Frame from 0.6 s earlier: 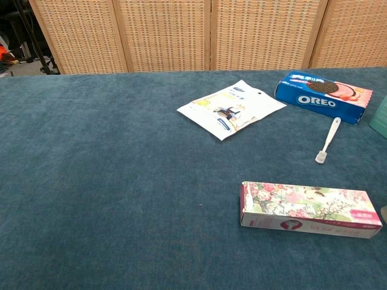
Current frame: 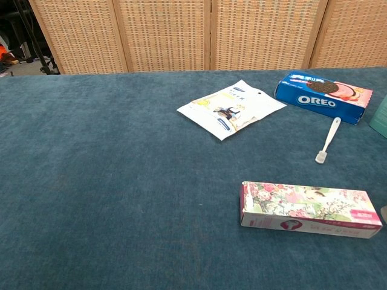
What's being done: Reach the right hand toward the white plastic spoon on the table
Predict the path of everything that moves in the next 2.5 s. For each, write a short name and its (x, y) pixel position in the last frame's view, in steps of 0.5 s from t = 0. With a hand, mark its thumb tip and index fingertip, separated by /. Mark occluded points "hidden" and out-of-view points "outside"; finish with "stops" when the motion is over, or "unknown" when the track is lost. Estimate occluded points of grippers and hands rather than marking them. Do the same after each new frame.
right five-fingered robot hand: outside outside outside (374, 120)/(342, 105) (355, 134)/(319, 123) (354, 140)/(323, 132)

